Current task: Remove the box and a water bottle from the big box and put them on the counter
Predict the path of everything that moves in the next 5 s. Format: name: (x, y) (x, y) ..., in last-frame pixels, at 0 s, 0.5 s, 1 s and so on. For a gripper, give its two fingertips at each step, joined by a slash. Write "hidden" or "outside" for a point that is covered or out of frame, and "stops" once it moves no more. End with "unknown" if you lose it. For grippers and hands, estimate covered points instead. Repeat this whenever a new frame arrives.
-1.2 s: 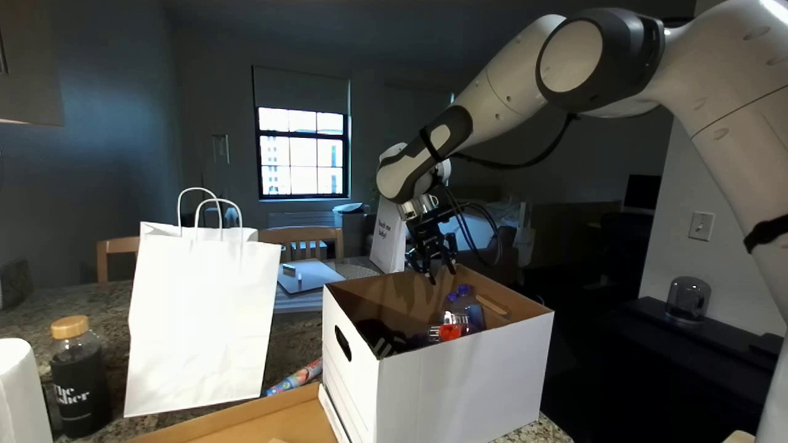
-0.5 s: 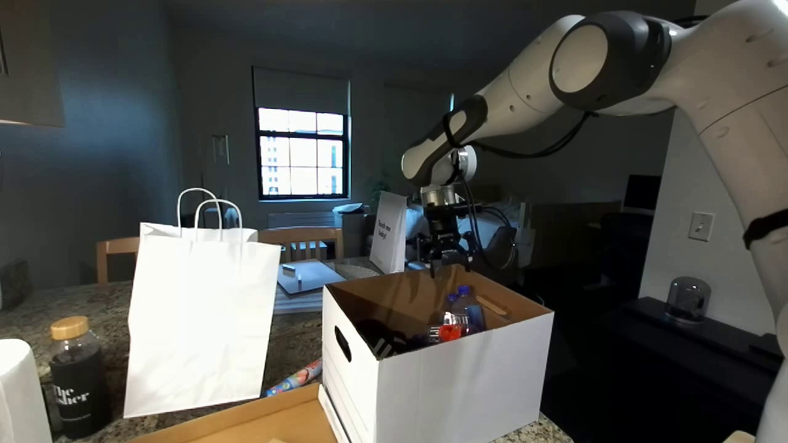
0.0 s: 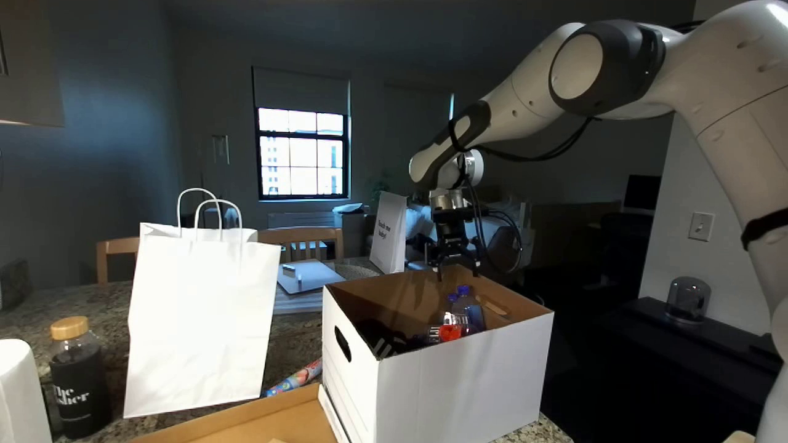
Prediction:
Fiji water bottle: (469, 321) (469, 321) (469, 321) (469, 321) (468, 321) (466, 317) (458, 298) (441, 268) (407, 236) (361, 249) (318, 279)
gripper: (475, 277)/(442, 282) (470, 287)/(445, 292) (471, 287)/(446, 291) (472, 289)/(450, 293) (468, 292)/(456, 295) (466, 288)/(455, 291) (457, 269)/(446, 274) (443, 235)/(431, 238) (414, 191)/(401, 194) (366, 194)/(352, 198) (317, 235)/(302, 240)

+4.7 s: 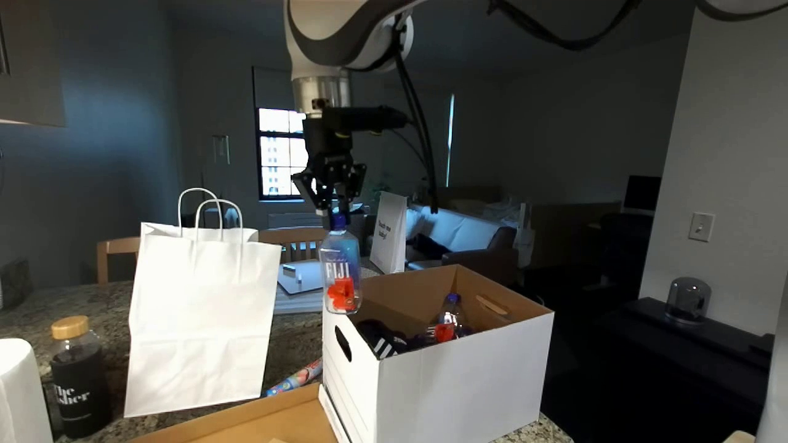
Fiji water bottle: (340, 267) (298, 290) (299, 328) (284, 387) (234, 400) (217, 418) (215, 432) (220, 425) stops
gripper: (344, 224)/(330, 229) (300, 243)/(285, 249) (302, 283)/(288, 290) (285, 347)/(270, 356) (235, 346)/(217, 356) (219, 368)/(200, 379) (213, 382)/(195, 394) (227, 365)/(192, 387) (246, 332)/(199, 361) (287, 262)/(245, 282) (366, 230)/(327, 242)

